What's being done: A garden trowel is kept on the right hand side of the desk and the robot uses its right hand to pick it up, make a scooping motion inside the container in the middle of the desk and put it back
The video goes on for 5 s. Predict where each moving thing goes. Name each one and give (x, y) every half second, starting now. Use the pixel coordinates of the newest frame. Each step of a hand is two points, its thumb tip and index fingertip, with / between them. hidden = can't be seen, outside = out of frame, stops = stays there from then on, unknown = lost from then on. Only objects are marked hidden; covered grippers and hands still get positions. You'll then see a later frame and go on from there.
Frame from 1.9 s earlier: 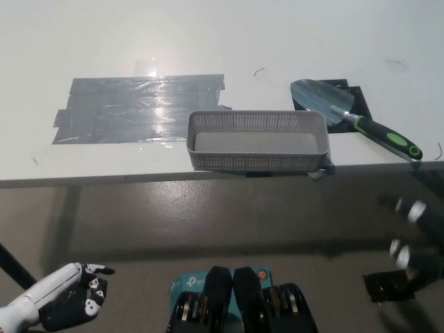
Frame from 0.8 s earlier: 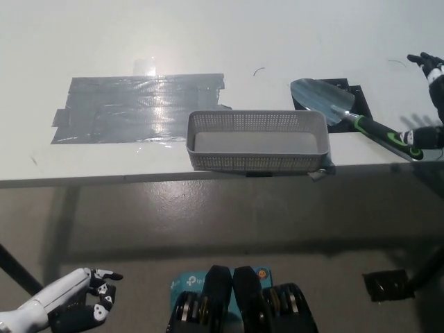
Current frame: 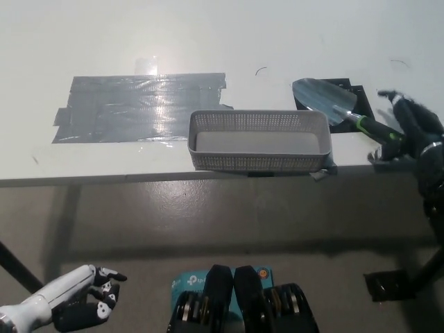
green-handled garden trowel: (354, 117) (348, 117) (351, 116) (362, 113) (359, 115) (356, 110) (351, 102) (346, 104) (356, 89) (384, 53) (373, 48)
left robot hand: (117, 285)/(127, 279) (119, 287)/(129, 282) (125, 274)/(135, 267) (128, 267)/(137, 262) (131, 265)/(141, 260) (133, 266)/(145, 259) (134, 272)/(145, 262) (132, 278)/(144, 268) (131, 279)/(142, 268) (128, 280)/(139, 269) (127, 279)/(138, 268)
right robot hand: (368, 157)/(378, 93) (370, 141)/(401, 103) (365, 138)/(374, 109) (378, 135)/(373, 111) (385, 136)/(382, 116) (382, 132)/(377, 113) (372, 127)/(362, 105) (366, 129)/(360, 110) (377, 115)/(371, 95) (417, 81)/(404, 60) (415, 73)/(398, 50)

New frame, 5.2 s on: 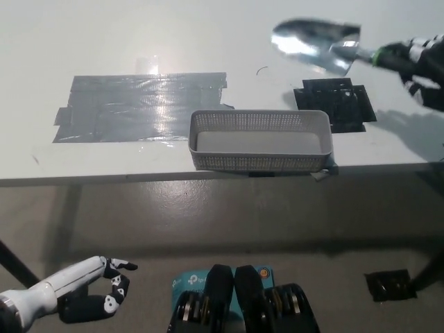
green-handled garden trowel: (358, 54) (364, 114) (365, 125) (334, 119) (328, 121) (320, 125) (271, 139) (271, 136) (301, 81) (334, 45) (370, 91)
left robot hand: (127, 279)/(137, 267) (125, 268)/(136, 257) (125, 266)/(135, 253) (130, 266)/(139, 253) (134, 261)/(144, 250) (137, 258)/(146, 248) (141, 260)/(150, 251) (143, 270)/(152, 262) (140, 283)/(149, 279) (139, 287)/(148, 285) (138, 289)/(147, 286)
right robot hand: (403, 76)/(384, 53) (415, 123)/(387, 104) (415, 126)/(387, 111) (384, 117)/(357, 99) (375, 119)/(345, 101) (364, 123)/(338, 108) (315, 140)/(294, 123) (313, 144)/(297, 125) (341, 98)/(331, 89) (372, 67)/(364, 70) (401, 114)/(391, 113)

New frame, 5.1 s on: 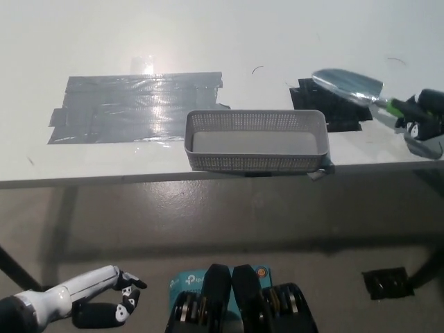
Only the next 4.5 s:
green-handled garden trowel: (377, 101) (376, 107) (374, 113) (376, 115) stops
left robot hand: (137, 290)/(146, 287) (136, 292)/(144, 287) (136, 293)/(144, 289) (136, 293)/(144, 290) (135, 293)/(144, 289) (136, 291)/(144, 287) (136, 286)/(145, 283) (138, 285)/(147, 279) (140, 283)/(149, 277) (142, 282)/(151, 277)
right robot hand: (407, 123)/(397, 122) (398, 125)/(384, 104) (391, 137)/(375, 99) (414, 131)/(402, 81) (426, 151)/(417, 93) (386, 252)/(380, 208) (393, 248)/(388, 206) (391, 249)/(384, 211) (389, 249)/(381, 212) (387, 250)/(379, 214)

